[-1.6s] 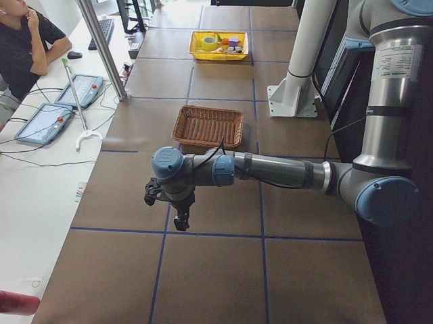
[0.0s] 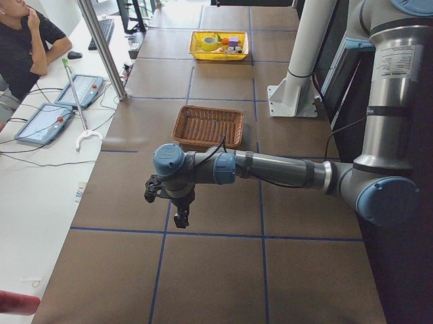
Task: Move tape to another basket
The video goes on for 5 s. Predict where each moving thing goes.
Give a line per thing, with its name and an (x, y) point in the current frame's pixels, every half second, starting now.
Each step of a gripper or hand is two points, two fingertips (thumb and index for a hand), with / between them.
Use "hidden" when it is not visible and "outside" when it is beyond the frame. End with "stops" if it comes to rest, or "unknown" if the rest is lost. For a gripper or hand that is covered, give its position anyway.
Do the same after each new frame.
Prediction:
yellow tape roll: (210, 44) (210, 44) (210, 44) (210, 44) (210, 44) (210, 44) (210, 37) (211, 30) (213, 28) (220, 30) (227, 32)
robot's left gripper: (187, 224)/(192, 201) (186, 223)/(192, 200) (184, 220)/(190, 197) (183, 218)/(190, 195) (182, 217)/(189, 194) (182, 216)/(189, 194) (181, 214)/(188, 191) (180, 199)/(186, 176) (180, 158)/(181, 136) (185, 117)/(185, 97) (201, 84)/(201, 64)
robot's right gripper: (219, 9)/(218, 4) (216, 16)/(214, 12) (210, 28)/(206, 23) (209, 38)/(205, 32) (208, 43)/(204, 37) (208, 44)/(205, 41) (207, 37)/(206, 36) (212, 29)/(212, 29) (215, 30)/(215, 31) (220, 38)/(221, 39) (231, 41)/(231, 43)

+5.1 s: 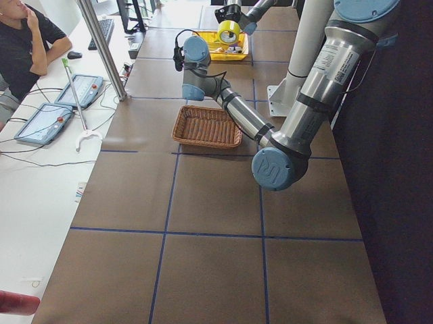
yellow tape roll: (229, 32) (231, 25) (235, 23) (241, 23) (242, 23) (242, 24) (242, 25) (235, 35) (225, 53) (212, 84) (211, 104)
robot's left gripper: (204, 77)/(204, 57) (223, 48)/(221, 27) (240, 31)/(237, 11) (240, 27)/(237, 8) (241, 25)/(238, 7) (242, 23)/(240, 10) (242, 16)/(242, 16) (241, 22)/(241, 21) (222, 49)/(222, 48) (208, 76)/(208, 76) (208, 98)/(208, 98)
robot's right gripper: (232, 39)/(233, 41) (235, 33)/(236, 36) (238, 30)/(240, 33) (245, 32)/(246, 35) (247, 33)/(248, 36) (247, 33)/(248, 37) (244, 27)/(250, 41) (238, 25)/(245, 39) (227, 30)/(231, 42) (215, 37)/(218, 43) (208, 38)/(212, 40)

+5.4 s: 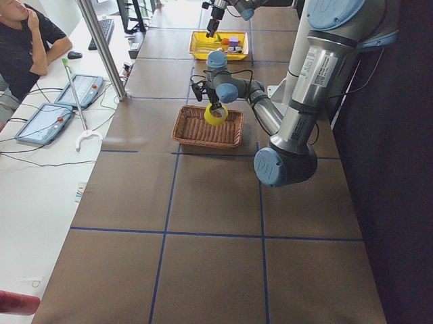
yellow tape roll: (216, 115) (214, 119) (213, 123) (212, 126) stops
human hand on the left: (27, 16)/(26, 9) (27, 16)/(26, 8) (27, 16)/(25, 8) (23, 18)/(21, 10) (14, 24)/(13, 17) (6, 30)/(5, 24) (9, 30)/(9, 24) (13, 29)/(15, 24) stops
robot's left gripper: (213, 108)/(213, 108) (213, 117)/(213, 116) (210, 120)/(210, 120) (210, 122)/(210, 121) (203, 121)/(198, 108) (181, 147)/(184, 131) (164, 195)/(175, 175) (183, 224)/(194, 201) (195, 219)/(203, 195) (198, 227)/(204, 204) (201, 234)/(206, 210)
robot's right gripper: (208, 39)/(212, 39) (208, 40)/(212, 39) (208, 40)/(212, 40) (208, 40)/(211, 40) (206, 38)/(210, 37) (203, 22)/(204, 18) (214, 4)/outside (221, 2)/outside (222, 3)/outside (224, 5)/(223, 1) (222, 7)/(221, 2)

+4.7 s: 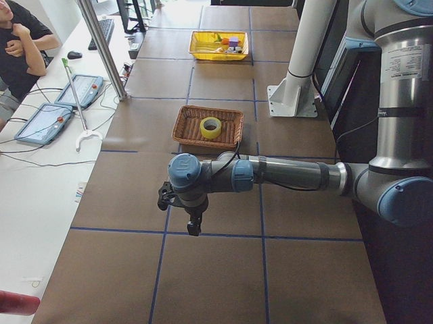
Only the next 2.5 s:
human hand on the left: (13, 32)/(14, 26) (16, 29)/(18, 23) (19, 26)/(21, 21) (22, 23)/(25, 18) (25, 22)/(29, 17) (29, 20)/(33, 16)
human hand on the right: (14, 40)/(7, 44) (18, 32)/(12, 35) (23, 24)/(17, 27) (28, 17)/(22, 19) (31, 16)/(25, 19) (34, 15)/(29, 18)
robot's left gripper: (199, 230)/(204, 206) (201, 235)/(205, 211) (198, 236)/(203, 212) (195, 243)/(200, 218) (192, 244)/(198, 220) (191, 244)/(197, 220)

